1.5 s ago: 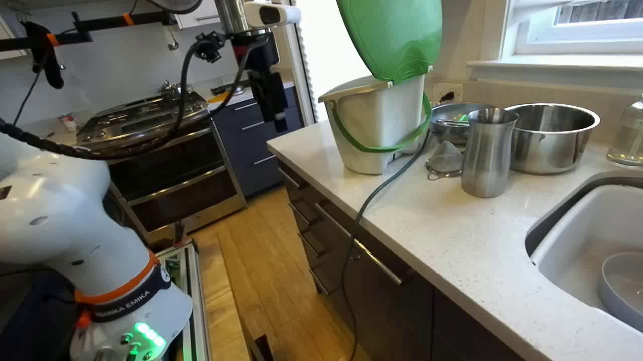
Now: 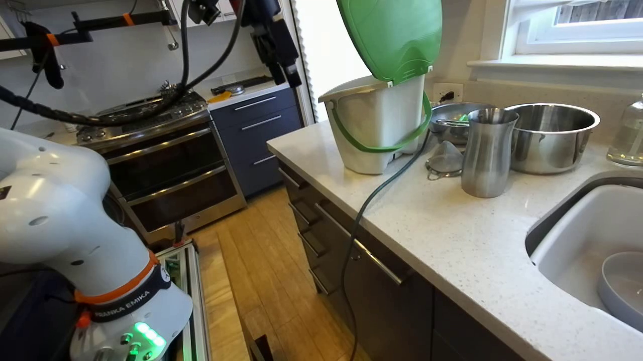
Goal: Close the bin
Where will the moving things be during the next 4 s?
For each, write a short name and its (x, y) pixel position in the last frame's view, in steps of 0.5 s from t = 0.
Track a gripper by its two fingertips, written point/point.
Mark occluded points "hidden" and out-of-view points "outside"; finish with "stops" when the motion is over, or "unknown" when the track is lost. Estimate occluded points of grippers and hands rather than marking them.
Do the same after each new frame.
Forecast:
green bin lid: (392, 20) (392, 20) (392, 20) (392, 20) (392, 20) (392, 20) (389, 24) (375, 54) (375, 81)
black robot gripper: (295, 85)/(280, 83) (298, 40)/(284, 40) (300, 0)/(287, 3) outside outside outside outside (341, 2)/(307, 7) (335, 0)/(301, 4)

